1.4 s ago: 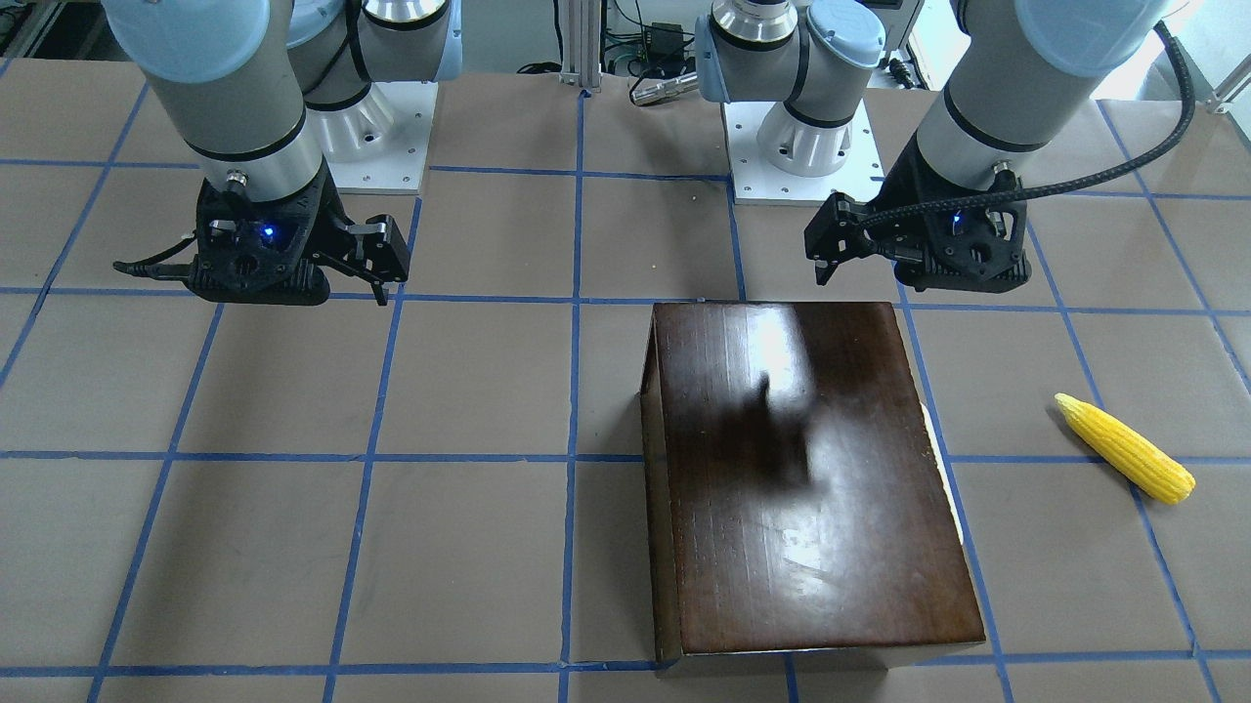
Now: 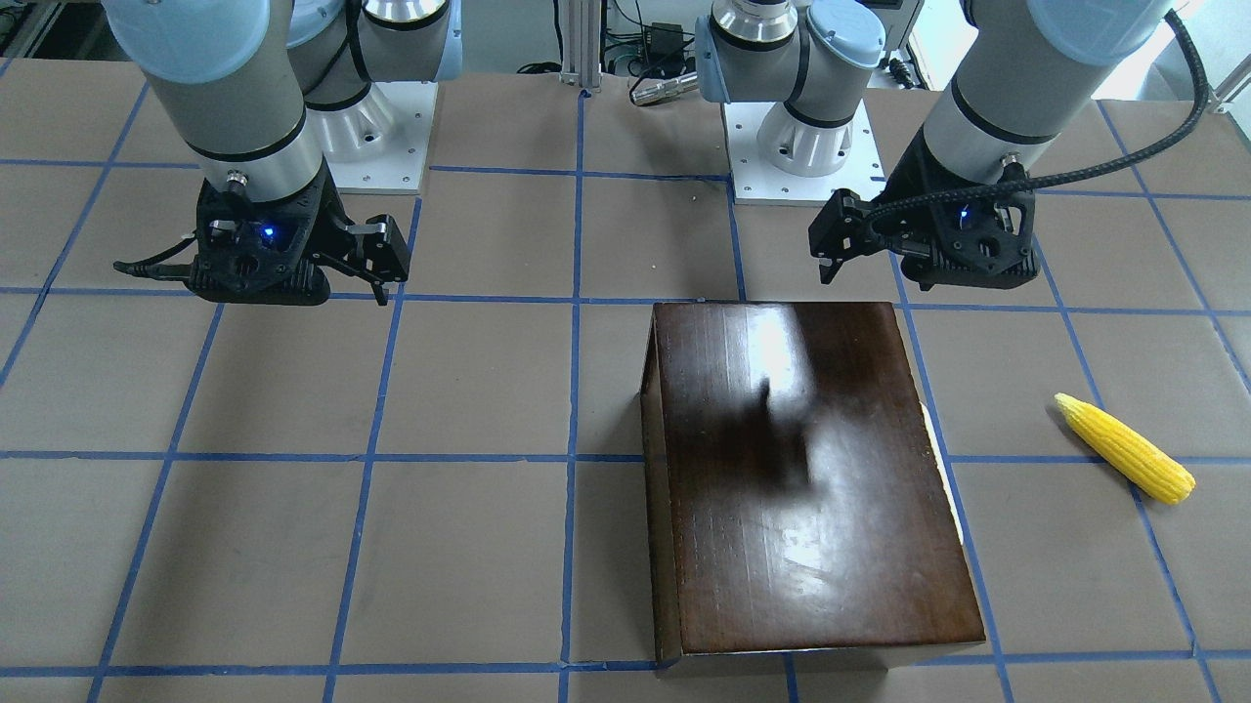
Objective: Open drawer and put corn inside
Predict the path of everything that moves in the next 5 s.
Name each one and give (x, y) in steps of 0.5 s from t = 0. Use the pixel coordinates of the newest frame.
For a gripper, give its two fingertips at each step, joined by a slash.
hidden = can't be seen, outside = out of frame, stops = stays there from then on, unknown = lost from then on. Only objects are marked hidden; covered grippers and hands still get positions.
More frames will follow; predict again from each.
robot's left gripper: (913, 285)/(823, 279) (932, 287)/(842, 283) (1026, 286)/(933, 289) (1139, 306)/(1044, 307) (1148, 373)/(1061, 372) (1096, 439)/(1020, 434) (1045, 473)/(977, 463) (1018, 489)/(953, 475) (1004, 495)/(940, 480) (986, 495)/(925, 479) (978, 496)/(919, 481)

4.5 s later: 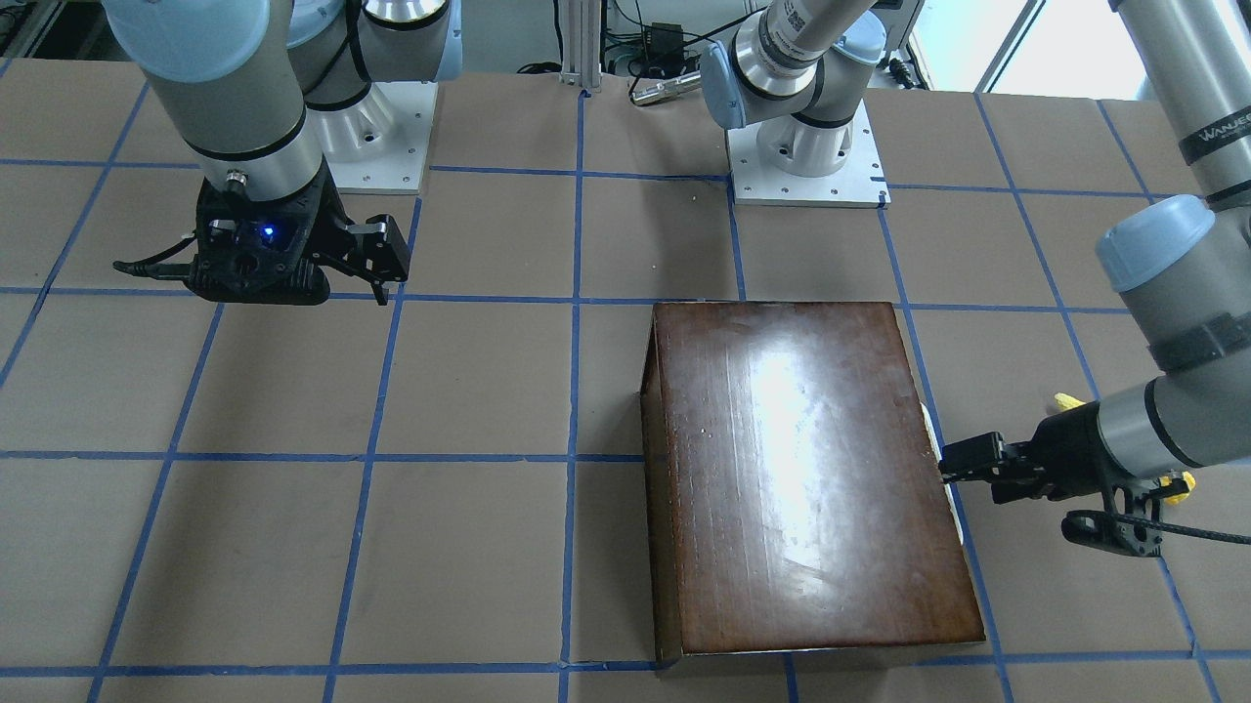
wooden drawer with white handle: (872, 475) (872, 475) (872, 475) (874, 475) (878, 475) (882, 475) (887, 475) (892, 475) (906, 475) (919, 475) (932, 475)
robot's left gripper: (987, 495)/(926, 479) (978, 496)/(919, 481) (977, 495)/(918, 481) (975, 490)/(917, 476) (985, 489)/(926, 476) (993, 490)/(933, 475) (1000, 489)/(939, 473) (1008, 489)/(946, 471) (1021, 488)/(959, 469) (1034, 485)/(973, 468) (1048, 484)/(987, 466)

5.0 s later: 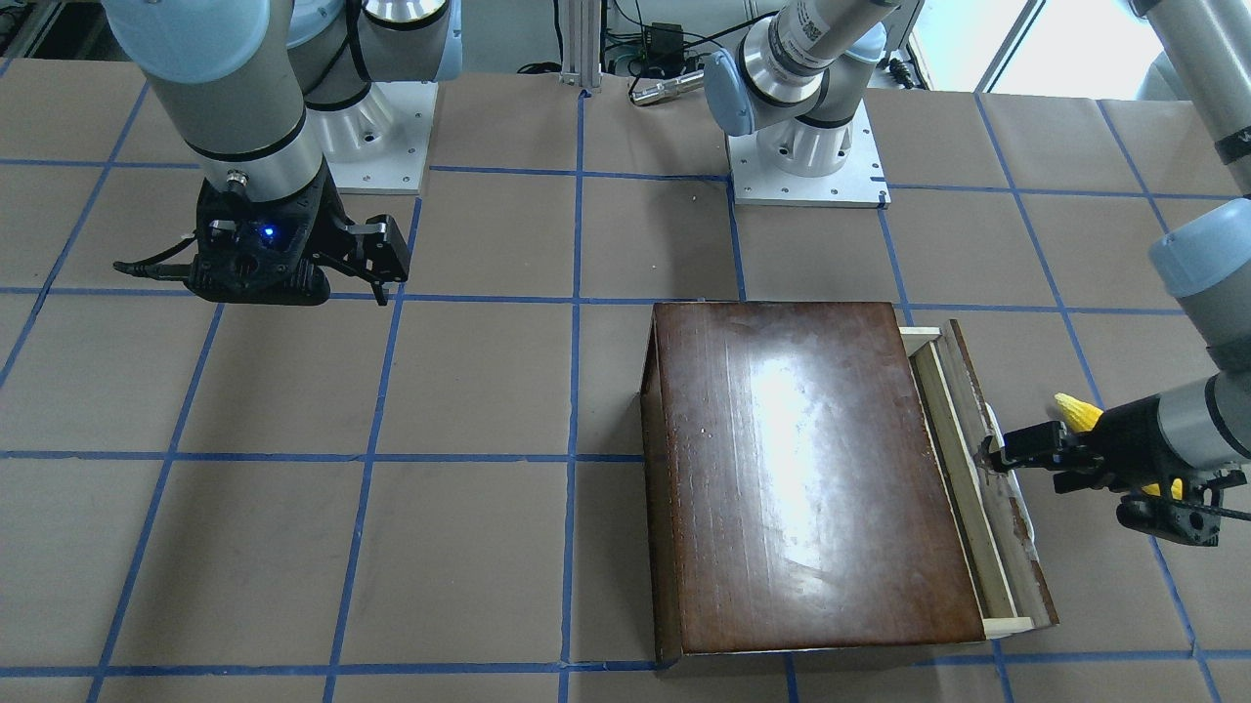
wooden drawer with white handle: (932, 475) (944, 475) (956, 475) (968, 475) (977, 475) stops
robot's left gripper: (1049, 485)/(987, 466) (1057, 485)/(996, 466) (1074, 480)/(1012, 462) (1089, 480)/(1026, 461) (1105, 478)/(1043, 462) (1123, 478)/(1060, 462) (1176, 458)/(1111, 447) (1226, 443)/(1167, 447) (1226, 435)/(1177, 458) (1188, 435)/(1148, 467) (1169, 432)/(1130, 465)

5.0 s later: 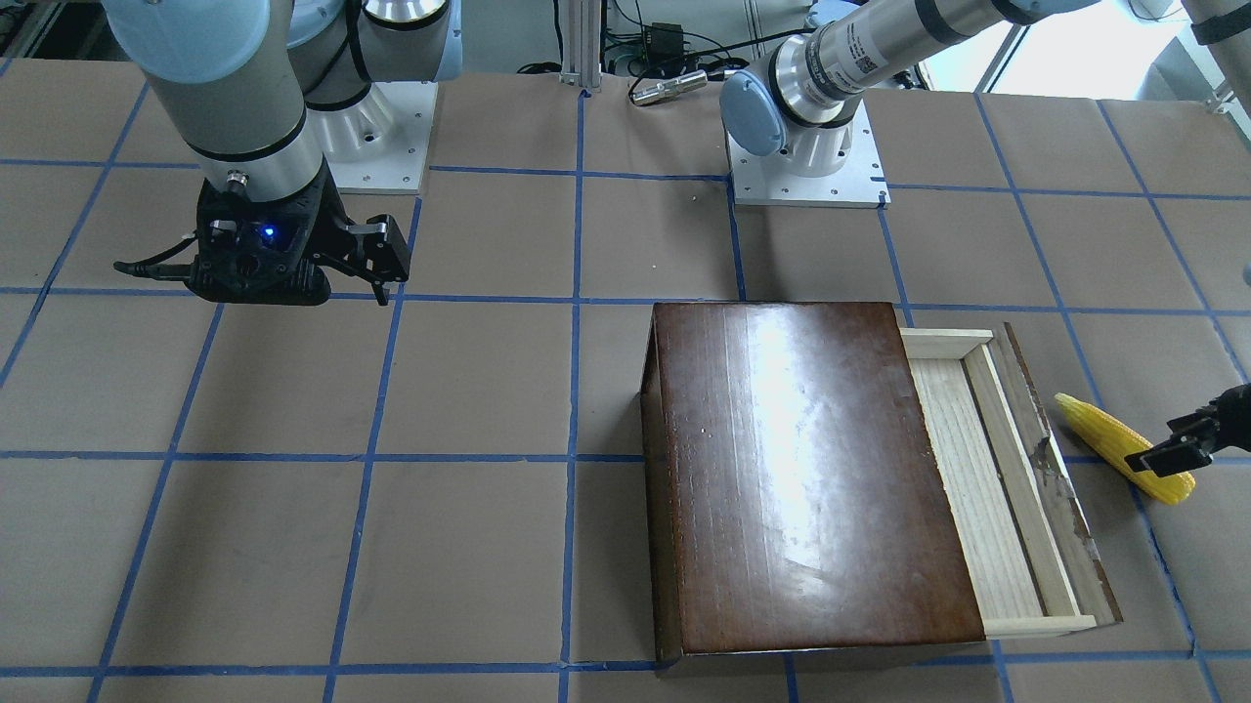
yellow corn cob: (1126, 449) (1126, 449) (1126, 449) (1136, 449) (1160, 448) (1183, 447) (1186, 441) (1172, 429) (1138, 435) (1086, 455) (1034, 475)
robot's left gripper: (1169, 432)/(1129, 464) (1160, 429)/(1119, 462) (1153, 437)/(1113, 469) (1139, 449)/(1118, 466) (1149, 458)/(1136, 466) (1192, 455)/(1178, 463) (1212, 451)/(1194, 457) (1194, 437)/(1172, 441) (1123, 444)/(1100, 443) (1063, 464)/(1039, 460) (1027, 491)/(1005, 486)

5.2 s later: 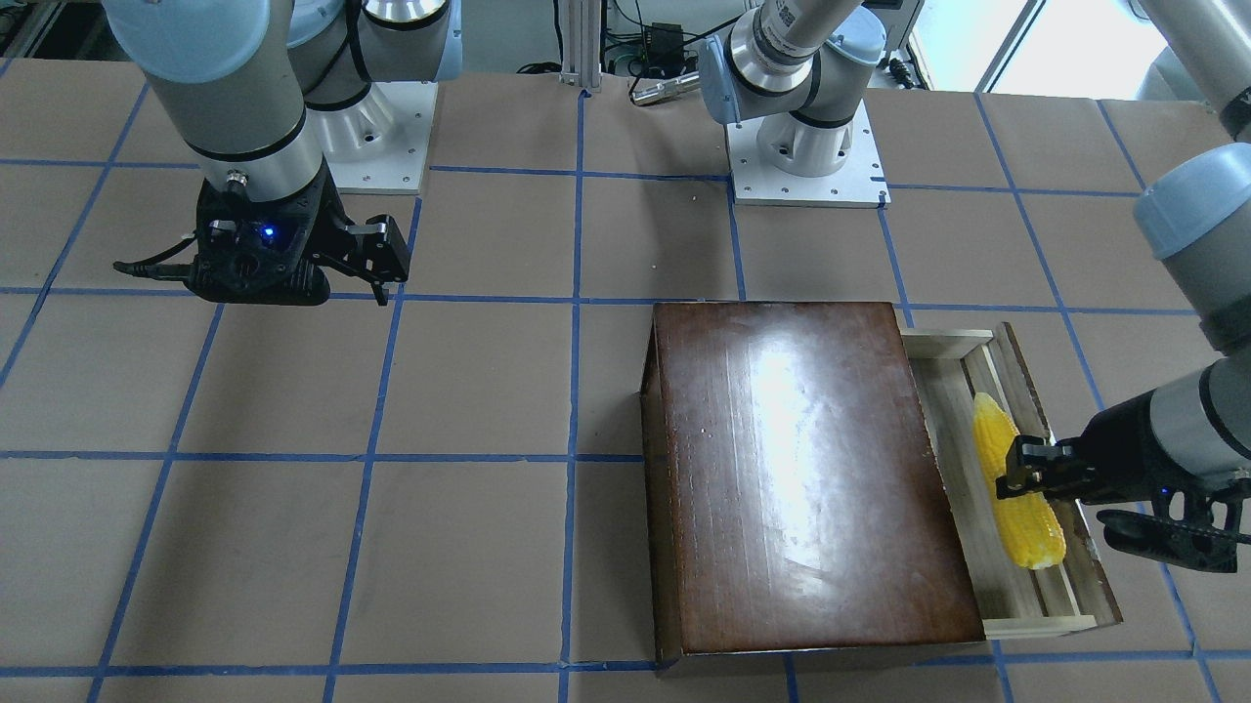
yellow corn cob: (1016, 482) (993, 486) (983, 489) (976, 491) stops
robot's left gripper: (1019, 496)/(998, 491) (994, 501)/(974, 496) (977, 498)/(955, 492) (992, 500)/(938, 487) (1010, 497)/(945, 484) (1048, 472)/(965, 459) (1025, 427)/(933, 416) (950, 373)/(854, 361) (894, 329)/(798, 319) (879, 307)/(787, 297) (879, 302)/(787, 292)

